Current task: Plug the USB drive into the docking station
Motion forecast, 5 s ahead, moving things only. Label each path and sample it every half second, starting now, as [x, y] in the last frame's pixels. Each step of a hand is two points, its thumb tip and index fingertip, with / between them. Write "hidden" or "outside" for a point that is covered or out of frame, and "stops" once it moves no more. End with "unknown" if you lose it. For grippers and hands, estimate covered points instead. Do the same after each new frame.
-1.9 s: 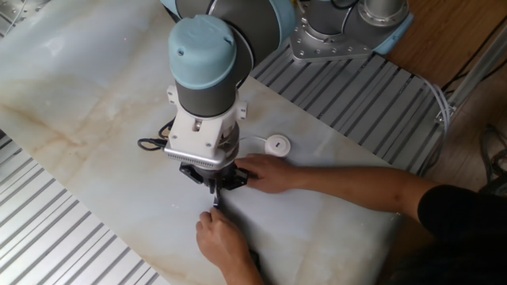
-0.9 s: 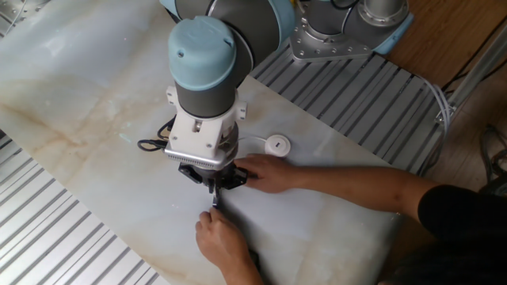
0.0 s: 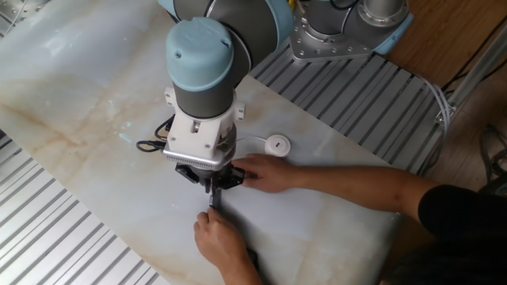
hand on the right: [239, 183]/[227, 164] [241, 183]/[228, 163] [235, 173]/[227, 154] [235, 173]/[227, 154] [235, 174]/[227, 155] [235, 174]/[227, 155] [236, 174]/[227, 155] [236, 174]/[227, 155] [236, 174]/[227, 155] [236, 174]/[227, 155] [246, 181]/[237, 164]

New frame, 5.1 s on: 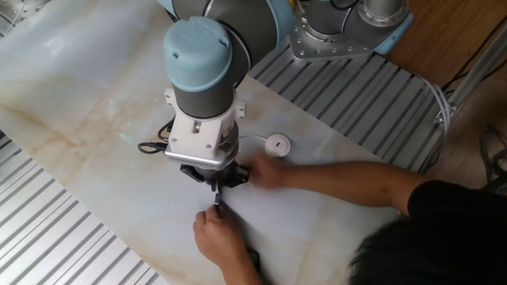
hand on the right: [249, 182]/[239, 166] [239, 204]/[243, 177] [237, 184]/[233, 165] [236, 176]/[229, 161] stops

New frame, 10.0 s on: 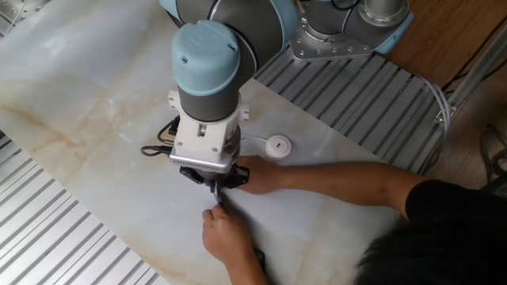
white round USB socket: [278, 146] [278, 146] [278, 146] [278, 146] [274, 147] [270, 148] [266, 149] stops
hand on the right: [231, 185]/[226, 168] [229, 185]/[223, 169] [227, 188]/[221, 171] [226, 190]/[222, 179] [226, 191]/[222, 181] [225, 192]/[221, 182] stops

